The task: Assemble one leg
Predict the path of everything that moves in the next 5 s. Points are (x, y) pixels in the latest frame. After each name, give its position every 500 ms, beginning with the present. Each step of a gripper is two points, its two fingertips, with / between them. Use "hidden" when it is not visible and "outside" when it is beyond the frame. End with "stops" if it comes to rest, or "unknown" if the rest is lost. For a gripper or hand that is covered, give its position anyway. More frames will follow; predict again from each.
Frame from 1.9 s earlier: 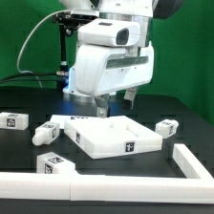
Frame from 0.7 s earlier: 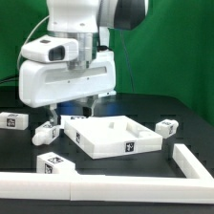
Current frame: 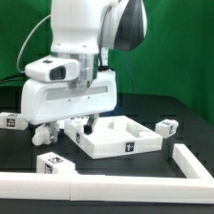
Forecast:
white square tabletop: (112, 136) (112, 136) (118, 140) (123, 144) (128, 148) (132, 153) (137, 159) (142, 162) (144, 163) stops
white table leg: (46, 133) (46, 133) (37, 135) (27, 136) (19, 137) stops
robot gripper: (53, 141)/(88, 133) (63, 148)/(90, 140) (70, 150)/(91, 143) (78, 151)/(92, 147) (84, 153)/(94, 151) (85, 158)/(95, 156) (86, 163)/(97, 162) (89, 167)/(100, 167) (84, 169)/(108, 169) (97, 142)/(139, 144) (104, 136)/(147, 134)

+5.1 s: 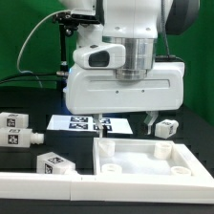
robot gripper: (104, 137)/(147, 134) (131, 120)/(173, 120) (134, 118)/(173, 120) (138, 116)/(173, 120) (142, 113)/(174, 120) (142, 114)/(173, 121) (144, 117)/(174, 125) (150, 116)/(179, 123) (154, 115)/(183, 123) (151, 118)/(178, 127) (148, 122)/(173, 132)

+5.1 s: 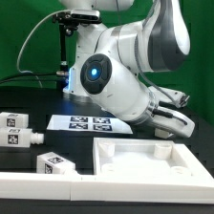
white table leg: (167, 129) (165, 129) (162, 111) (158, 94) (153, 84) (153, 84) (149, 93) (165, 101) (168, 111) (172, 118) (176, 124)
robot gripper: (148, 123)/(172, 133) (150, 125)/(169, 132) (150, 109)/(166, 115) (145, 91)/(164, 94) (139, 78)/(161, 78) (140, 76)/(162, 74) (135, 83)/(159, 80) (151, 90)/(176, 87) (155, 99)/(181, 98) (159, 106)/(185, 105) (163, 112)/(189, 111)

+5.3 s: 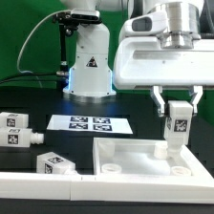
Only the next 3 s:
white table leg: (178, 128) (186, 133) (185, 142) (185, 148) (186, 148) (188, 148) (189, 148)
robot gripper: (165, 116)/(191, 115) (174, 122)/(200, 121) (173, 130)/(199, 130) (172, 137)/(198, 137) (166, 137)/(205, 137) (161, 136)/(210, 136) (163, 136)/(212, 136)

